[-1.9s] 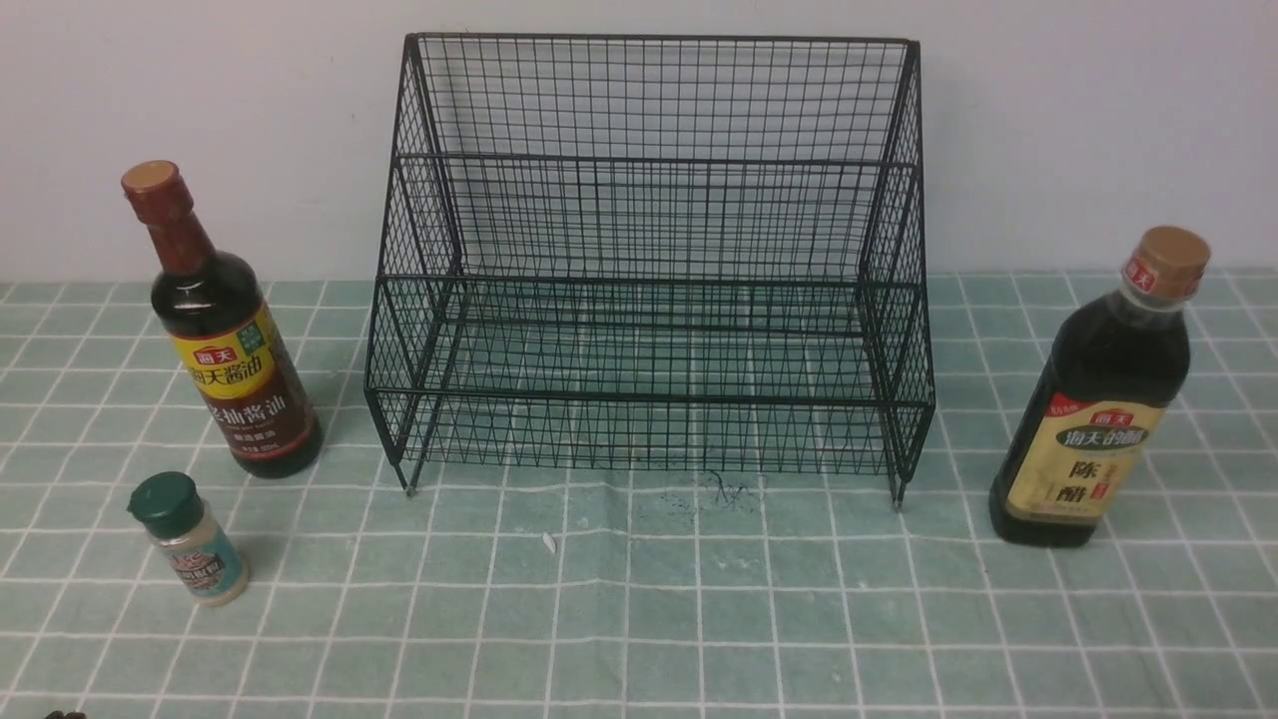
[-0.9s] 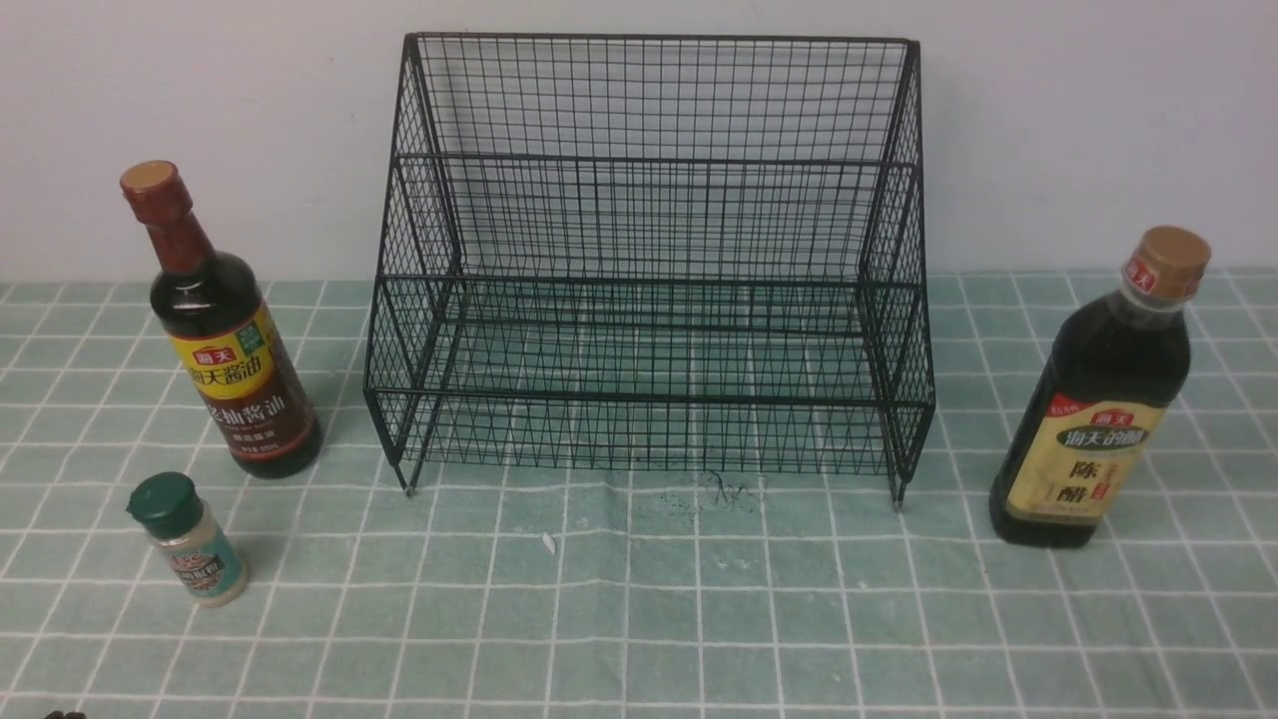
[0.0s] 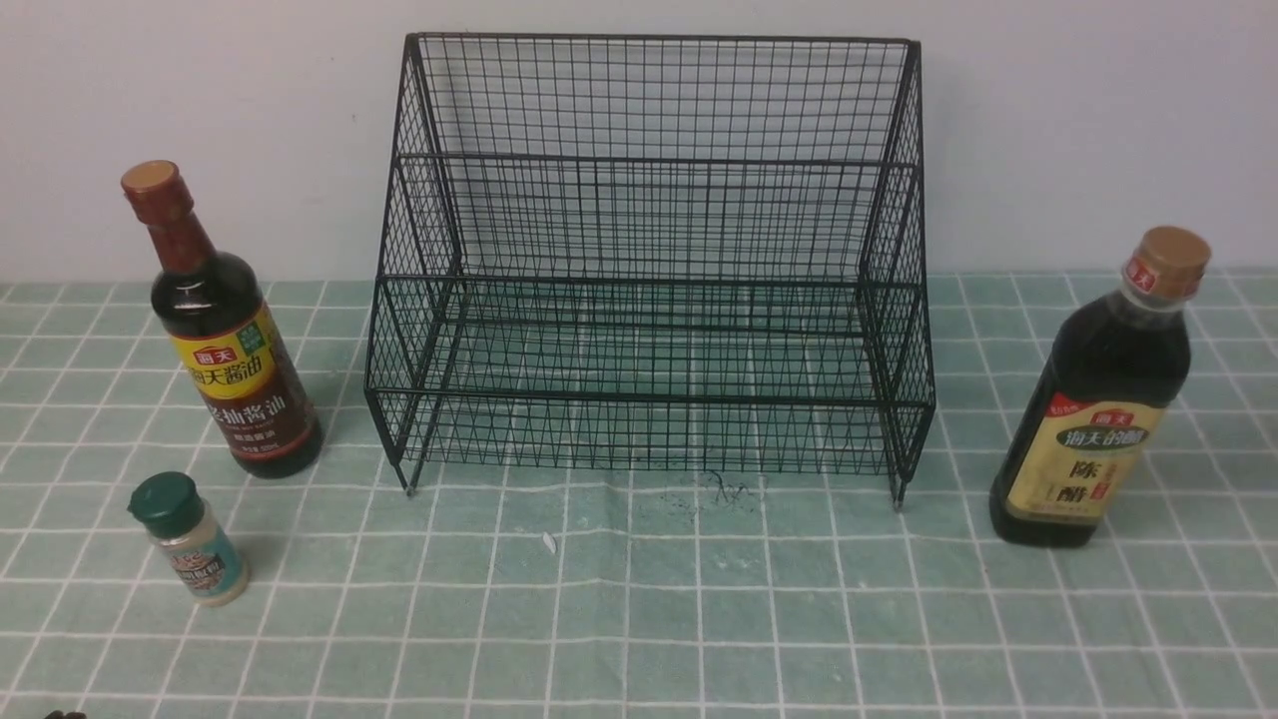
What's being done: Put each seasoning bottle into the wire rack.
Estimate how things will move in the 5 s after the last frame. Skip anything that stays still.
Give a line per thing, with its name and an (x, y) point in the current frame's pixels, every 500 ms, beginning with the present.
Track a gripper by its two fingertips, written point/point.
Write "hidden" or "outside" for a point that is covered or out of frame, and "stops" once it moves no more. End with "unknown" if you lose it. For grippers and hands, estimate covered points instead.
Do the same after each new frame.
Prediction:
dark vinegar bottle with beige label: (1096, 395) (1096, 395) (1096, 395) (1096, 395) (1113, 331) (1044, 243) (916, 138) (847, 140) (817, 214) (801, 240) (799, 238)
right gripper: outside outside (1132, 184)/(1192, 244) (1064, 280)/(1110, 310) (1087, 173)/(1140, 203) outside outside outside (773, 96)/(811, 126) outside outside

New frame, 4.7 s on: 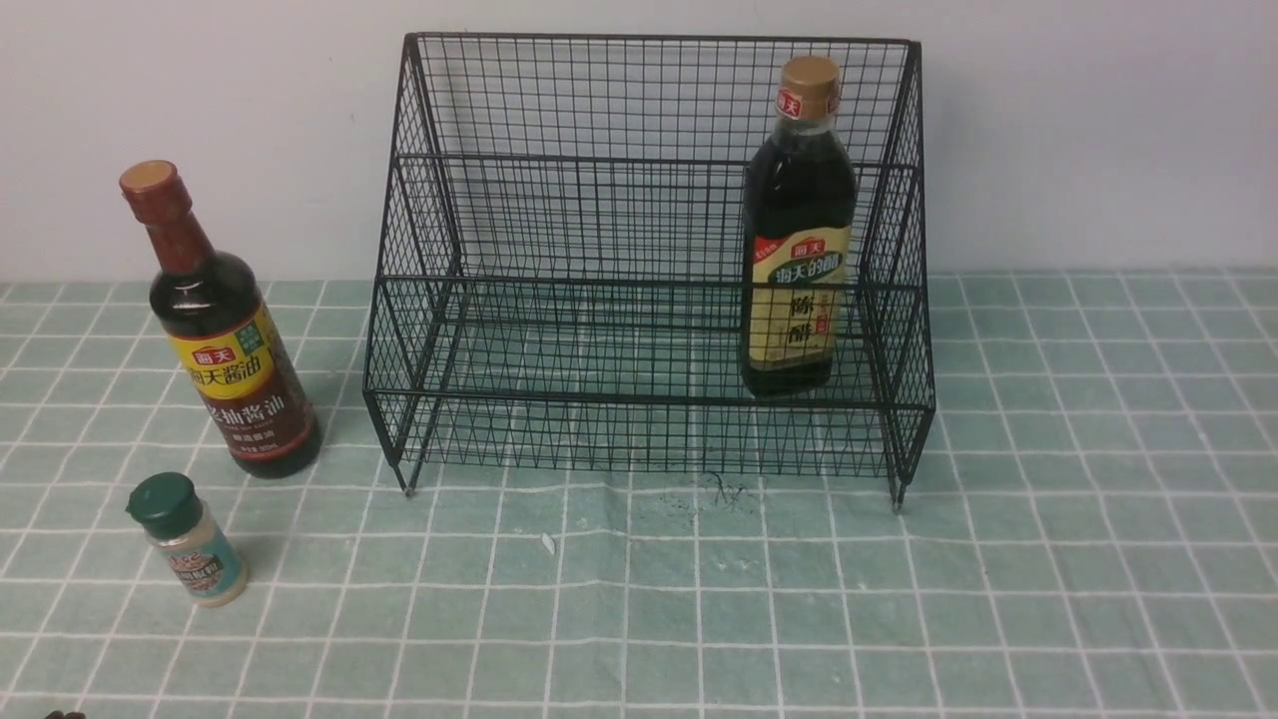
left gripper: (54, 715)/(78, 715) (54, 715)/(78, 715) (54, 715)/(78, 715) (54, 715)/(78, 715) (54, 715)/(78, 715) (54, 715)/(78, 715) (47, 712)/(75, 712) outside outside (84, 499)/(160, 561) (139, 482)/(197, 524)

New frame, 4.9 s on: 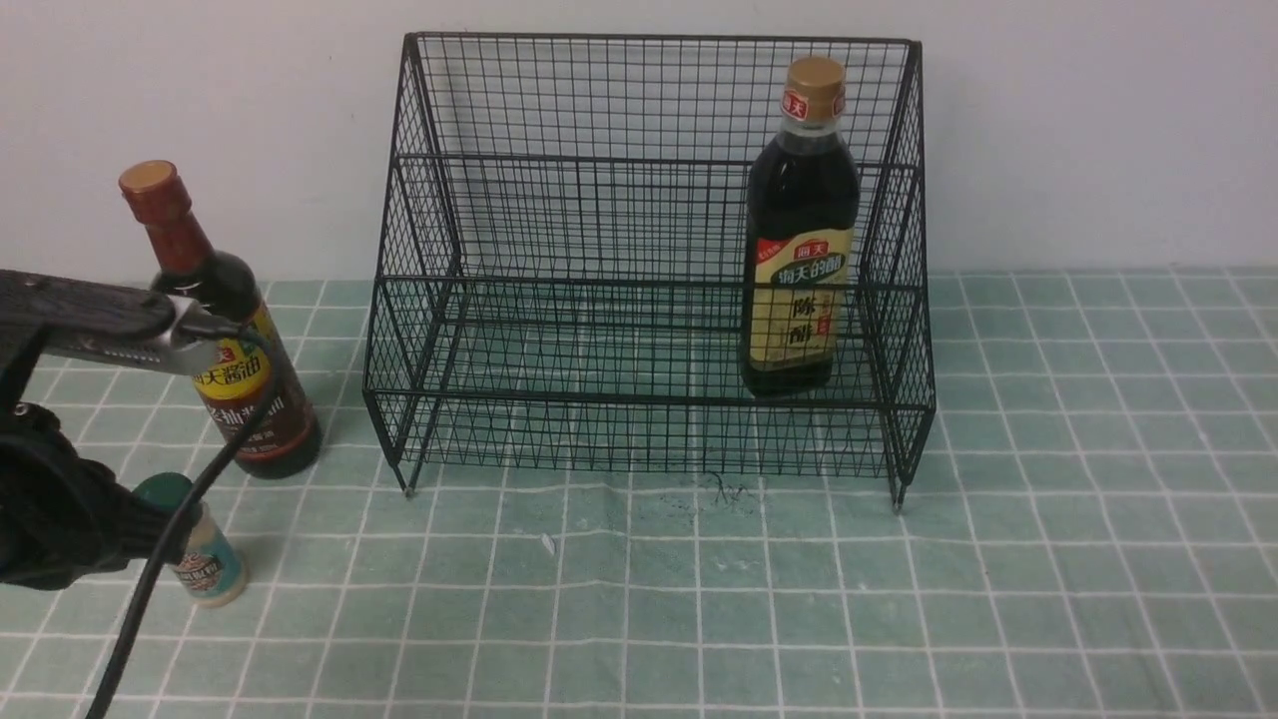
small shaker with green cap: (188, 539) (188, 539) (188, 539) (166, 566) (255, 470) (394, 329) (430, 358) (452, 375) stops
left gripper: (124, 493)/(194, 531) (200, 435)/(212, 495) (232, 454)/(224, 513) (192, 484)/(182, 546) (260, 381)/(250, 442) (385, 240)/(383, 292) (413, 294)/(441, 323) (429, 326)/(475, 342) outside outside (168, 136)/(108, 244)

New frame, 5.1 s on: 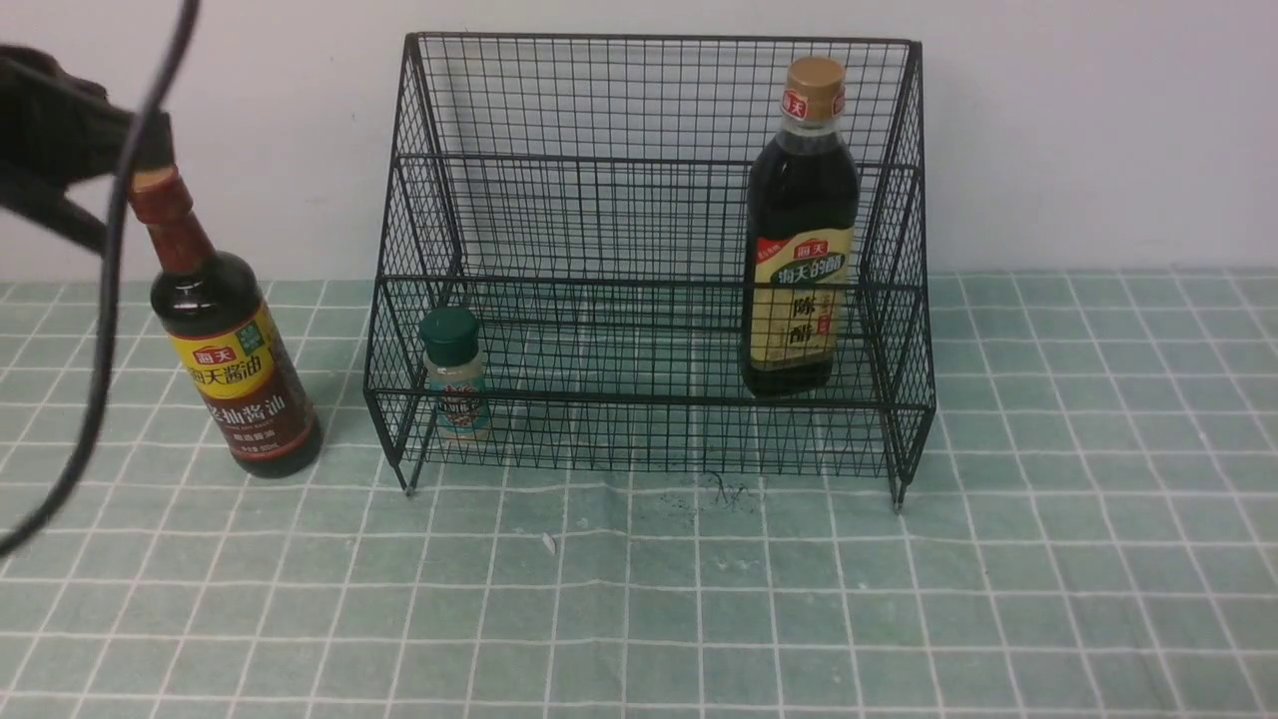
soy sauce bottle with yellow and brown label: (226, 336) (226, 336) (226, 336) (223, 336) (219, 337) (152, 207) (238, 91) (383, 93) (444, 113) (458, 166) (461, 222)
left gripper: (168, 136)/(108, 244) (185, 133)/(148, 227) (202, 129)/(187, 210) (215, 155)/(220, 219) (225, 206)/(248, 251) (178, 73)/(168, 113) outside outside outside (469, 21)/(503, 46) (479, 76)/(516, 112)

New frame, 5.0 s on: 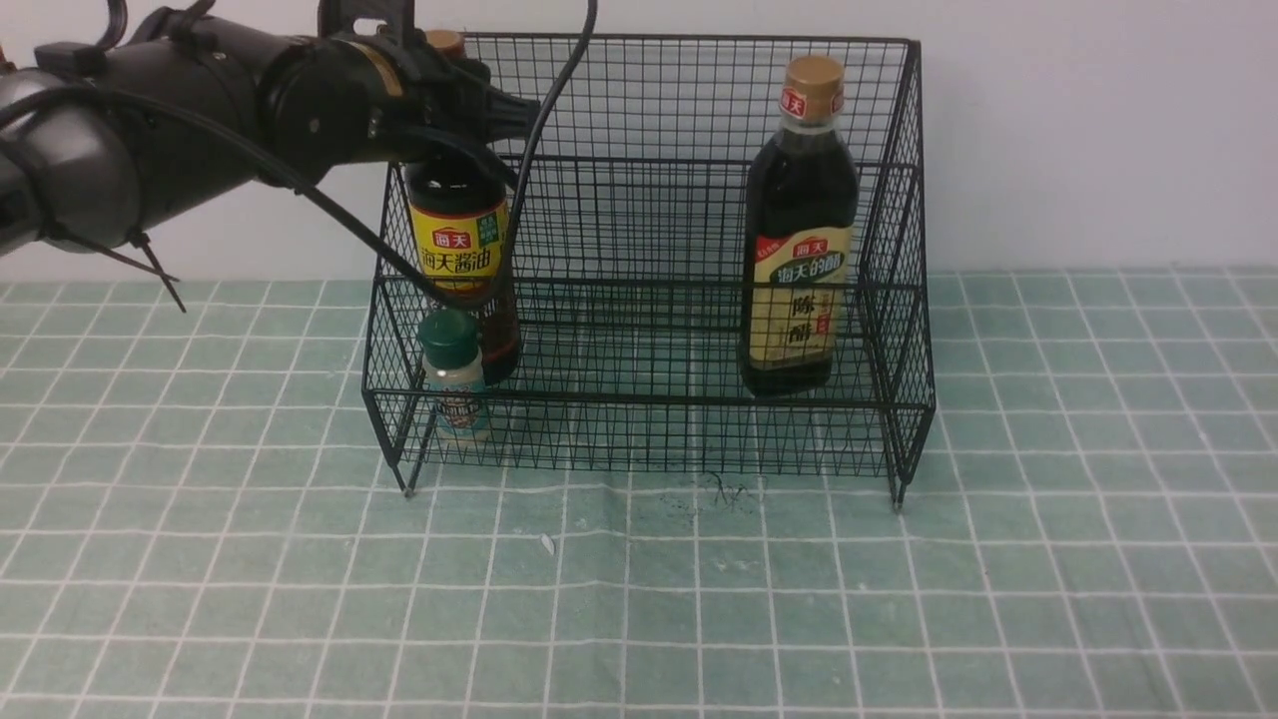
left gripper: (479, 80)/(517, 116) (472, 47)/(507, 81) outside (96, 40)/(96, 96) outside outside outside (66, 717)/(88, 717) stops

